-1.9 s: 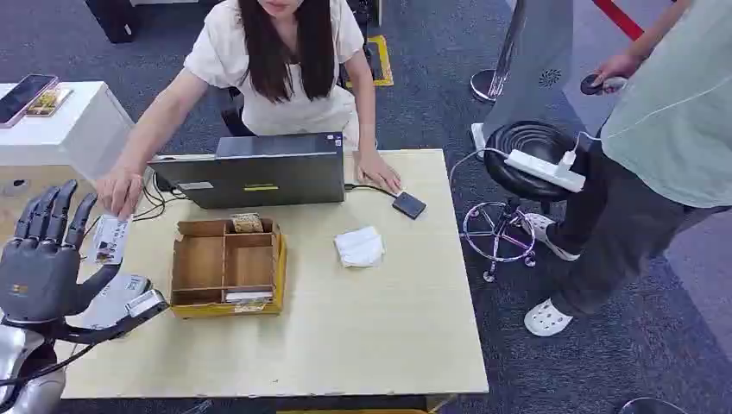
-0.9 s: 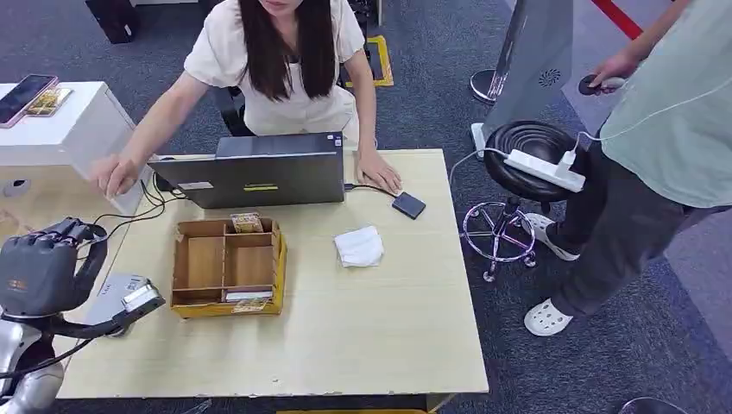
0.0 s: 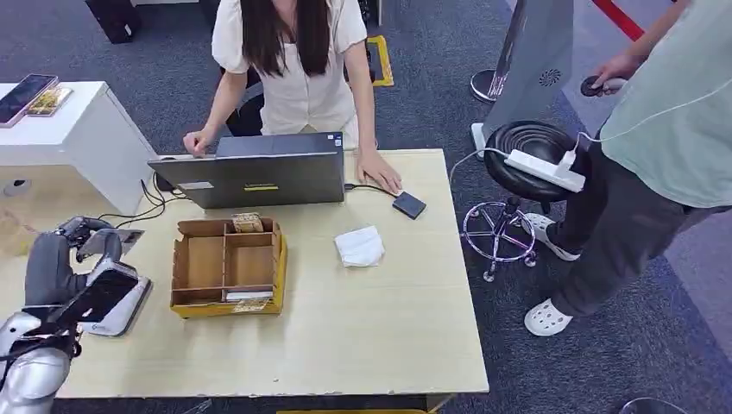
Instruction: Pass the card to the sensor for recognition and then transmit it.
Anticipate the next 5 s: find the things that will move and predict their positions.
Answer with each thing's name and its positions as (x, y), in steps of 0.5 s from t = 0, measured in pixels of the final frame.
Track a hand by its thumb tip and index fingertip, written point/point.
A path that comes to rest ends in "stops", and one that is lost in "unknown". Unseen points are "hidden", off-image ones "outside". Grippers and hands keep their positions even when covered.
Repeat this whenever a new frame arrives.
white ID card: (113, 242) (96, 245) (90, 262) (95, 292) (91, 307) (95, 311) (93, 304) (61, 264) (40, 230) (102, 223) (111, 179)
right VR controller: hidden hidden (652, 74) (642, 111) (627, 134) (610, 138) (615, 125) hidden hidden hidden hidden
robot hand: (112, 234)/(104, 226) (89, 240)/(82, 231) (79, 259)/(71, 251) (82, 289)/(72, 282) (78, 304)/(69, 297) (82, 309)/(71, 302) (82, 300)/(72, 293) (54, 261)/(44, 254) (50, 234)/(43, 223) (111, 231)/(113, 218) (138, 233)/(126, 204)
seated person's left hand (image left): (200, 151)/(191, 152) (202, 150)/(192, 152) (204, 149)/(194, 152) (205, 149)/(195, 152) (206, 148)/(196, 152) (207, 148)/(197, 151) (204, 147)/(194, 151) (191, 146)/(182, 149) (118, 141)/(116, 156) (112, 185)/(90, 194) (107, 158)/(84, 160)
standing person's right hand (image right): outside outside (639, 54)/(618, 97) (627, 93)/(612, 137) (611, 118)/(600, 160) (593, 122)/(584, 161) (598, 106)/(588, 149) outside outside outside outside

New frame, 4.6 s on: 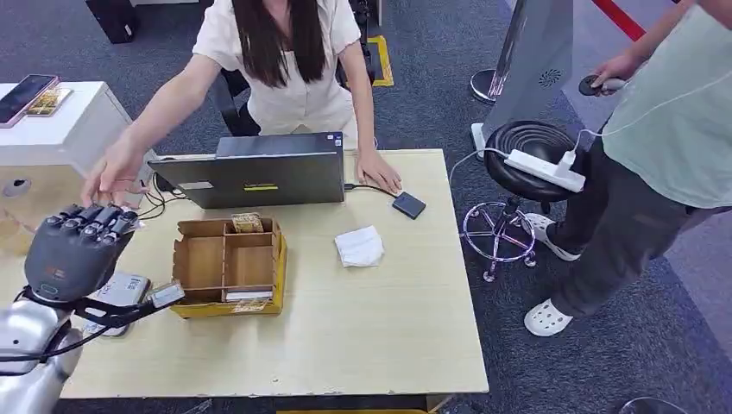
white ID card: (118, 223) (109, 168) (100, 114) (90, 87) (82, 96) stops
robot hand: (126, 231)/(130, 218) (142, 234)/(125, 200) (157, 236)/(119, 182) (148, 264)/(113, 193) (115, 316)/(116, 242) (121, 346)/(143, 278) (162, 350)/(183, 286) (209, 329)/(219, 269) (221, 322)/(230, 261) (210, 313)/(219, 251) (198, 307)/(206, 246)
seated person's left hand (image left): (114, 197)/(87, 202) (106, 148)/(84, 150) (97, 99)/(81, 97) (88, 76)/(76, 70) (106, 79)/(91, 73) (164, 100)/(149, 100) (202, 147)/(193, 151) stops

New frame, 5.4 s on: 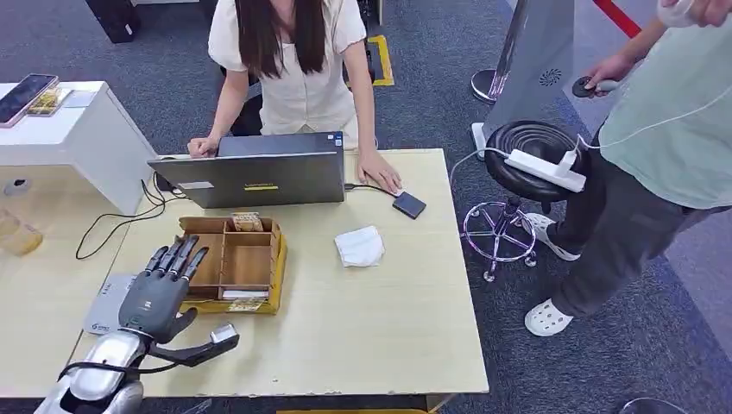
yellow card: (196, 302) (196, 302) (196, 302) (196, 302) (196, 302) (194, 306) (181, 307) (164, 303) (144, 273) (120, 192) (70, 104)
cardboard organizer box: (229, 265) (229, 265) (229, 265) (229, 265) (229, 265) (226, 270) (223, 276) (220, 281) stops
right VR controller: (678, 9) (685, 7) (695, 8) (709, 8) (712, 7) (714, 6) hidden hidden hidden hidden hidden
robot hand: (194, 310)/(206, 249) (184, 313)/(200, 251) (176, 315)/(194, 252) (173, 332)/(194, 269) (174, 328)/(191, 279) (172, 316)/(184, 291) (166, 300)/(175, 291) (157, 285)/(166, 280) (133, 251)/(143, 246) (100, 170)/(112, 165) (42, 91)/(49, 79)
seated person's left hand (image left): (206, 150)/(196, 153) (206, 150)/(196, 153) (206, 150)/(196, 153) (206, 150)/(196, 153) (206, 150)/(196, 153) (206, 150)/(196, 153) (206, 150)/(196, 153) (206, 150)/(196, 153) (196, 142)/(185, 147) (144, 112)/(134, 122) (87, 115)/(80, 122)
standing person's right hand (image right): (663, 3)/(691, 17) (670, 2)/(698, 15) (681, 3)/(709, 15) (695, 6)/(718, 17) (700, 6)/(722, 15) (703, 5)/(724, 14) outside outside outside outside outside

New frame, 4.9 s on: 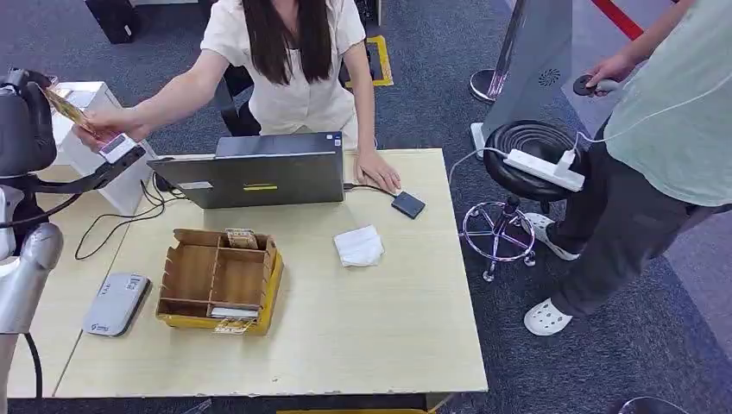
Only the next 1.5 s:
yellow card: (66, 108) (83, 92) (111, 85) (169, 108)
robot hand: (39, 89)/(51, 82) (54, 100)/(37, 65) (65, 109)/(25, 50) outside
seated person's left hand (image left): (84, 120)/(77, 128) (99, 96)/(92, 97) (121, 81)/(114, 77) (161, 98)/(152, 98)

